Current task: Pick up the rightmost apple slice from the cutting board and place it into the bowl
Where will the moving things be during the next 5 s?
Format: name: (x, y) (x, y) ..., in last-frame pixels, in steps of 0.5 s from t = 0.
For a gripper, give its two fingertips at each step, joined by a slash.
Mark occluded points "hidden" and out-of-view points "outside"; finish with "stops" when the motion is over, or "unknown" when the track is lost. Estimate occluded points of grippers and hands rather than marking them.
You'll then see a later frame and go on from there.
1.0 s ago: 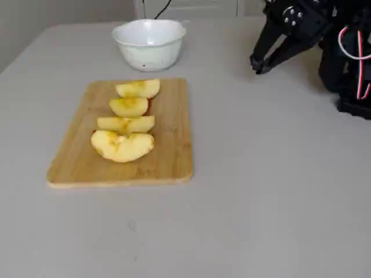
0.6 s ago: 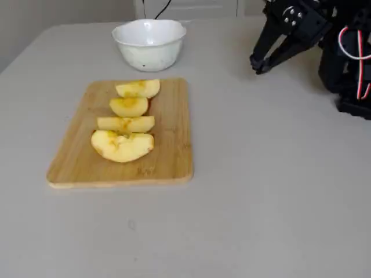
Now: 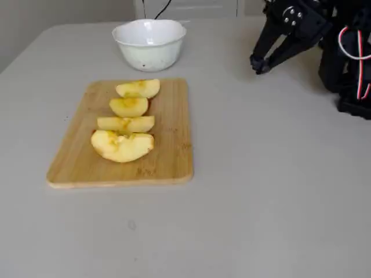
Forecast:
yellow apple slice: (139, 89) (139, 89) (139, 89) (139, 89) (139, 89) (139, 89) (139, 89) (139, 86) (141, 79) (132, 39) (147, 6)
black robot gripper: (255, 69)/(258, 74) (255, 69)/(258, 74) (257, 77)/(259, 78) (206, 49)/(226, 46) (162, 60)/(171, 57) (140, 86)/(151, 71) (137, 99)/(150, 82) (135, 97)/(144, 85) (135, 89)/(143, 78) (122, 47)/(134, 37) outside

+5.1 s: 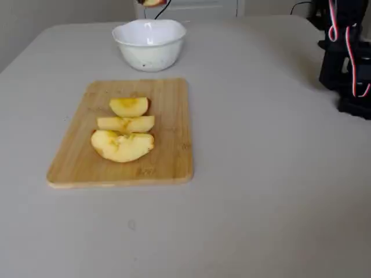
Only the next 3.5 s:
black robot gripper: outside outside outside outside (259, 59)/(261, 64) (257, 69)/(260, 74) stops

